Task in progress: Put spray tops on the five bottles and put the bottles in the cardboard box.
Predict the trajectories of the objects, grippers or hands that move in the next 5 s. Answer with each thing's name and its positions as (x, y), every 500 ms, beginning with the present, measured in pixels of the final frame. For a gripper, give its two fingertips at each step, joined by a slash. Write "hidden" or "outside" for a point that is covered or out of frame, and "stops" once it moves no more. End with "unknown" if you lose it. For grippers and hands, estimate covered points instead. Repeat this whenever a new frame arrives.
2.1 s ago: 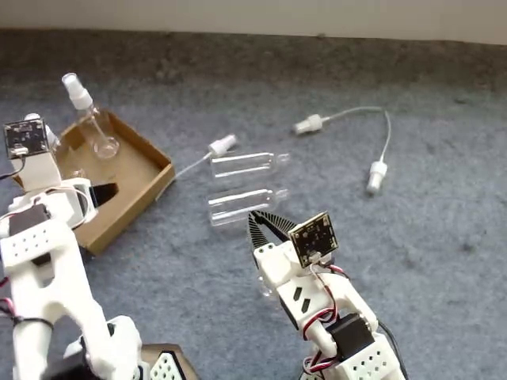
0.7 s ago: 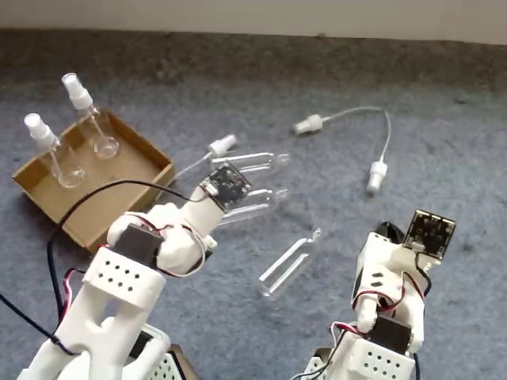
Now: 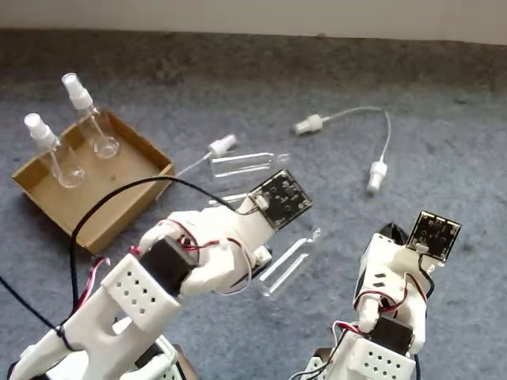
left gripper: (251, 241)/(269, 254) (284, 246)/(299, 260) (299, 238)/(315, 253) (293, 247)/(314, 271) (286, 256)/(313, 289) (280, 260)/(312, 300) (275, 247)/(310, 282) (269, 233)/(307, 263) (266, 225)/(306, 251) (273, 239)/(309, 268) (281, 252)/(312, 284)
right gripper: (388, 225)/(393, 223) (406, 232)/(411, 230) (406, 232)/(411, 230) (406, 232)/(411, 230) (406, 232)/(411, 230) (406, 232)/(411, 230) (406, 232)/(411, 230) (406, 232)/(411, 230) (406, 232)/(411, 230) stops

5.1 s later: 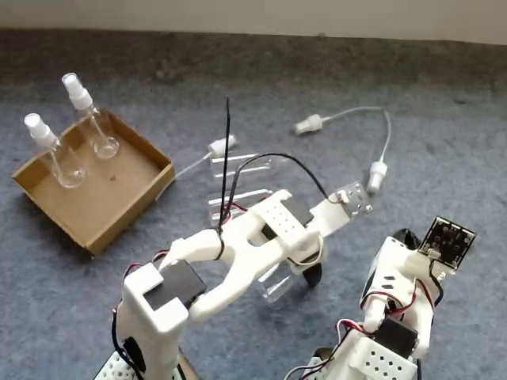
clear plastic bottle: (288, 269) (289, 270) (283, 263) (268, 245) (252, 227) (237, 217) (222, 220) (216, 218) (214, 211) stops
left gripper: (282, 255)/(312, 287) (288, 256)/(313, 286) (283, 248)/(309, 276) (263, 228)/(296, 251) (242, 208)/(283, 226) (223, 194)/(270, 209) (206, 189)/(258, 203) (198, 185)/(251, 198) (193, 181)/(247, 189) (189, 177)/(244, 184) (191, 178)/(245, 185)
right gripper: (402, 230)/(407, 228) (402, 230)/(407, 228) (402, 230)/(407, 228) (402, 230)/(407, 228) (402, 230)/(407, 228) (403, 223)/(408, 222) (408, 208)/(413, 206) (406, 190)/(414, 189) (388, 178)/(407, 180) (372, 176)/(398, 180) (371, 169)/(398, 174)

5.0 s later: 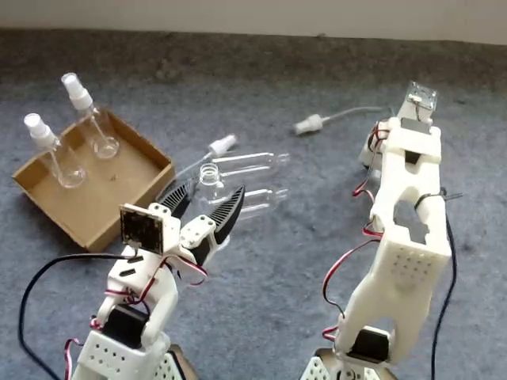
white spray top with tube: (382, 162) (377, 161) (376, 161) (373, 162) (374, 173) (382, 189) (390, 205) (390, 211) (380, 222) (372, 224) (371, 226)
right gripper: (371, 169)/(398, 174) (367, 160)/(394, 165) (364, 158)/(390, 164) (360, 158)/(386, 169) (360, 171)/(384, 185) (371, 182)/(391, 199) (383, 193)/(399, 213) (385, 200)/(401, 221) (376, 215)/(396, 236) (366, 218)/(389, 238) (364, 220)/(387, 239)

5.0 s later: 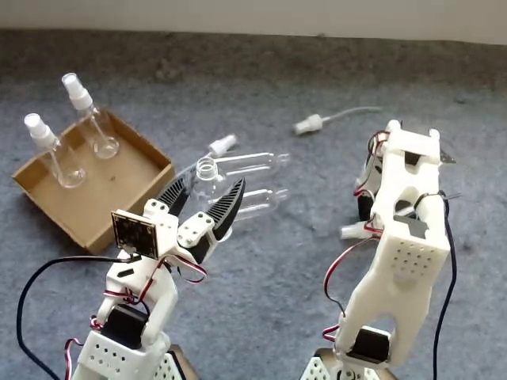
white spray top with tube: (371, 226) (371, 229) (371, 229) (371, 229) (371, 229) (371, 229) (373, 230) (383, 238) (394, 246) (397, 245) (398, 244)
right gripper: (364, 220)/(387, 239) (371, 181)/(394, 197) (377, 179)/(402, 179) (382, 170)/(405, 162) (369, 195)/(390, 176) (366, 232)/(383, 206) (366, 241)/(378, 205) (377, 228)/(387, 176) (387, 215)/(395, 146) (383, 246)/(386, 186) (382, 260)/(381, 202)

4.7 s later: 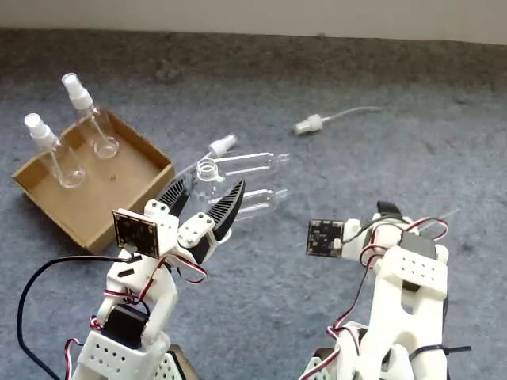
white spray top with tube: (398, 244) (398, 244) (396, 244) (395, 244) (405, 253) (408, 255) (408, 255) (406, 265) (400, 264) (385, 252) hidden
right gripper: (382, 259)/(383, 202) (383, 260)/(380, 202) (382, 261)/(379, 199) (380, 261)/(378, 196) (376, 271)/(370, 216) (375, 273)/(375, 222) (374, 271)/(380, 225) (372, 268)/(384, 236) (369, 258)/(387, 237) (355, 236)/(381, 223) (340, 216)/(371, 207)

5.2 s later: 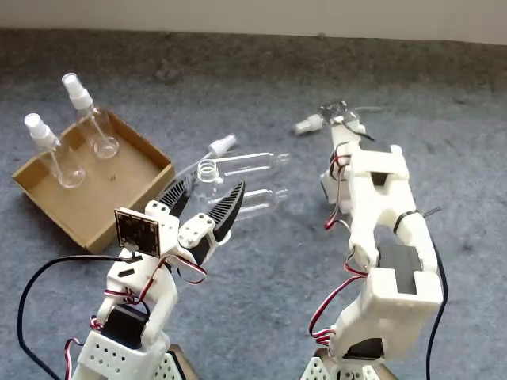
clear plastic bottle: (212, 204) (212, 204) (212, 204) (212, 204) (225, 216) (240, 231) (256, 251) (278, 276) stops
white spray top with tube: hidden hidden hidden hidden hidden (339, 142) (332, 147) (344, 173) (337, 175) (339, 172) (340, 169)
left gripper: (191, 173)/(244, 180) (191, 173)/(244, 180) (191, 173)/(244, 180) (191, 173)/(244, 180) (209, 183)/(259, 197) (231, 197)/(278, 216) (254, 215)/(296, 240) (281, 243)/(319, 276) stops
right gripper: (335, 210)/(367, 200) (335, 210)/(367, 202) (331, 212)/(361, 204) (329, 214)/(349, 207) (331, 168)/(351, 163) (327, 128)/(352, 125) (316, 130)/(350, 126) (328, 158)/(369, 151) (320, 162)/(361, 156) (323, 158)/(363, 153) (325, 155)/(365, 149)

